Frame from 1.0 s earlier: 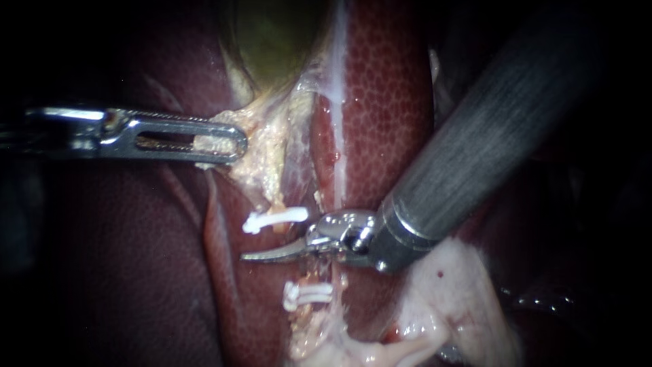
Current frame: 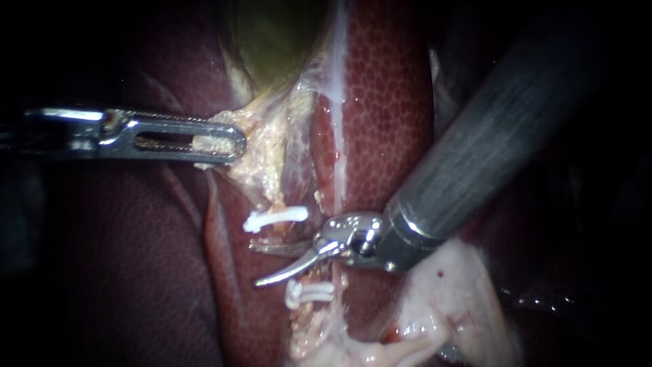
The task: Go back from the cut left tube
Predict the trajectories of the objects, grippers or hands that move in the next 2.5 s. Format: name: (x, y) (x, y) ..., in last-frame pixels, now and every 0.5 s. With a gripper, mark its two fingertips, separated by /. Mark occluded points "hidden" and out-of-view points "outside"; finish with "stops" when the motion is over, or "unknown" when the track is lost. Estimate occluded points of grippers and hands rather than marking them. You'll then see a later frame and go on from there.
gallbladder neck with clipped duct: (260, 150) (259, 150) (259, 150) (276, 152) (293, 154) (298, 154)
single white surgical clip: (275, 218) (273, 219) (274, 219) (292, 215) (311, 210) (316, 209)
left gripper: (247, 146)/(240, 137) (244, 146)/(238, 137) (246, 146)/(239, 137) (273, 151)/(267, 142) (301, 157)/(294, 148) (308, 159)/(302, 150)
right gripper: (256, 282)/(250, 245) (332, 278)/(323, 232) (395, 233)/(387, 180) (400, 230)/(393, 176) (404, 226)/(398, 171) (402, 226)/(396, 171)

